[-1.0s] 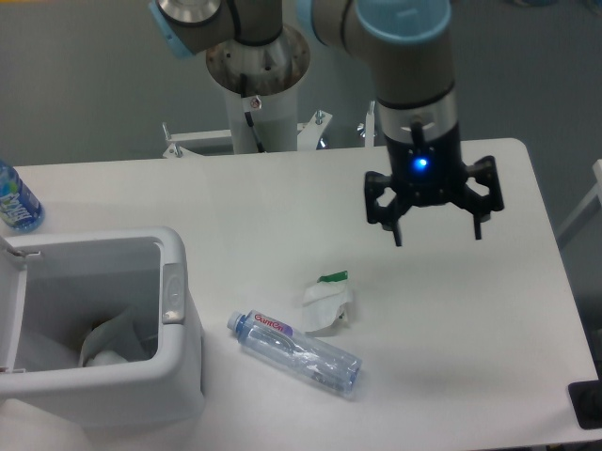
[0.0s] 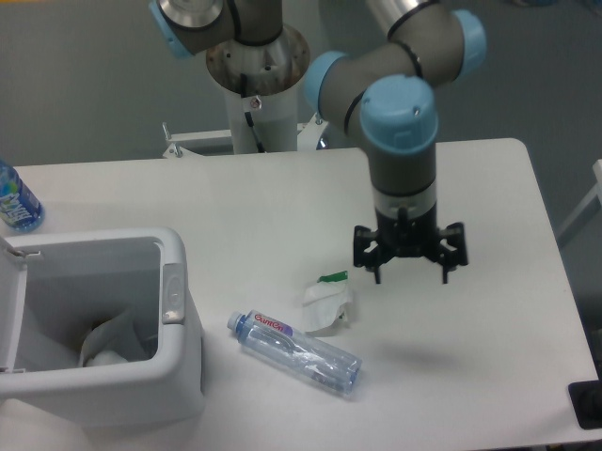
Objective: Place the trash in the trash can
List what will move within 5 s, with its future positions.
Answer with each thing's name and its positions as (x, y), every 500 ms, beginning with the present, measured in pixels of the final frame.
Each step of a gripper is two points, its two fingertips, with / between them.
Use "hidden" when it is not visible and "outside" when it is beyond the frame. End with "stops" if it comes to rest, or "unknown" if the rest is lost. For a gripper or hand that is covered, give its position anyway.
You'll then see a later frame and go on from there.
white and green crumpled wrapper: (327, 303) (327, 303) (327, 303) (327, 303) (337, 306) (350, 309) (313, 323) (171, 316) (136, 331) (122, 338) (122, 338)
gripper: (442, 277)/(381, 278) (392, 294)/(339, 288) (377, 307)/(326, 299) (358, 304)/(326, 299) (348, 304)/(348, 304) (384, 289)/(384, 289) (345, 313)/(345, 313) (133, 284)/(133, 284) (158, 285)/(75, 272) (322, 282)/(262, 299) (375, 326)/(336, 359)

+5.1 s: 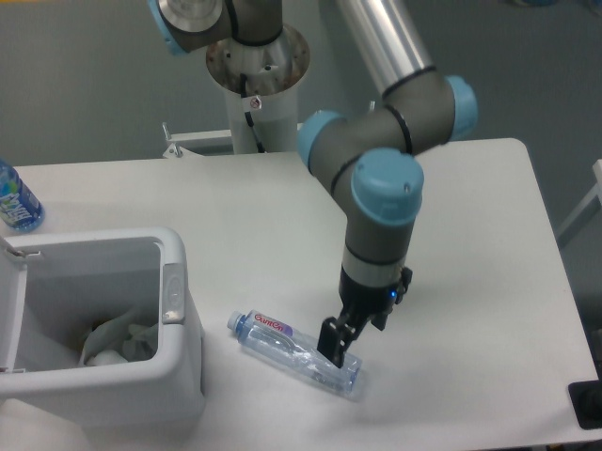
clear plastic water bottle: (296, 352) (296, 352) (296, 352) (296, 352) (294, 343) (301, 337) (319, 335) (352, 328) (290, 308) (165, 312) (142, 337)
gripper: (377, 326)/(339, 360) (382, 350)/(347, 385) (371, 361)/(335, 396) (363, 361)/(330, 393) (352, 364)/(325, 389) (354, 364)/(330, 386) (364, 362)/(338, 385) (448, 343)/(409, 370) (372, 320)/(317, 342) (182, 338)/(114, 349) (131, 315)/(30, 324)

